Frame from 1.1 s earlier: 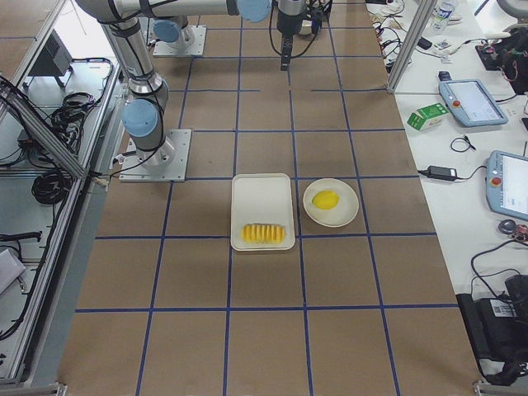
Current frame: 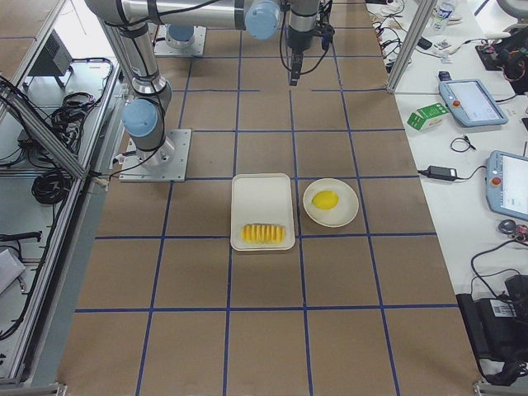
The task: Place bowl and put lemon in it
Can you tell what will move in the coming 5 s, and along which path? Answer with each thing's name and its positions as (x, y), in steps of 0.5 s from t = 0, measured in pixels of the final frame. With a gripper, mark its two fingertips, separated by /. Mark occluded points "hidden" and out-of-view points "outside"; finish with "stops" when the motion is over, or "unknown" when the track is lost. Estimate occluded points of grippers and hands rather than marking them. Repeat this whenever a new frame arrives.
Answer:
yellow lemon: (325, 200) (325, 200) (325, 200) (325, 200) (325, 200) (325, 199) (326, 191) (327, 184) (326, 160) (325, 133) (323, 107)
white bowl: hidden hidden hidden (304, 24) (305, 24) (305, 24) (304, 23) (303, 22) (298, 40) (293, 63) (289, 82)
right gripper (near arm): (293, 86)/(294, 79) (305, 121)/(305, 114) (317, 157)/(317, 148) (329, 192)/(328, 183) (330, 201)/(329, 190) (331, 208)/(330, 196) (332, 200)/(331, 188) (334, 192)/(332, 180) (332, 167)/(331, 156) (330, 140)/(329, 130) (327, 114)/(326, 104)
left gripper (far arm): outside outside outside (303, 19)/(303, 14) (303, 19)/(303, 15) (303, 19)/(303, 16) (303, 17)/(303, 13) (303, 14)/(303, 11) (298, 33)/(298, 30) (293, 56)/(293, 52) (288, 76)/(288, 73)

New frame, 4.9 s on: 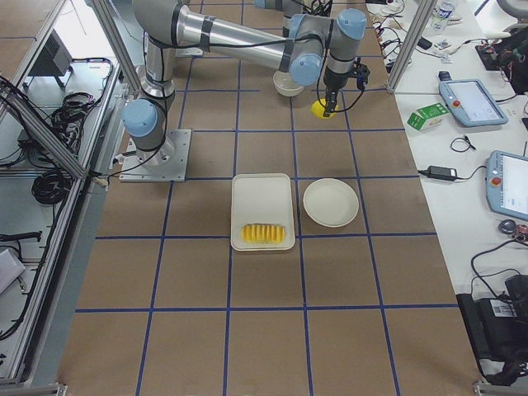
yellow lemon: (323, 109) (317, 91) (311, 78) (302, 71) (295, 70) (291, 77) (289, 81) stops
right gripper (near arm): (328, 116)/(327, 106) (321, 98)/(320, 88) (313, 84)/(312, 74) (304, 76)/(304, 67) (297, 75)/(297, 67) (293, 82)/(293, 74) (290, 86)/(290, 78) (290, 87)/(290, 78) (292, 85)/(292, 76) (297, 81)/(297, 73) (295, 80)/(295, 72)

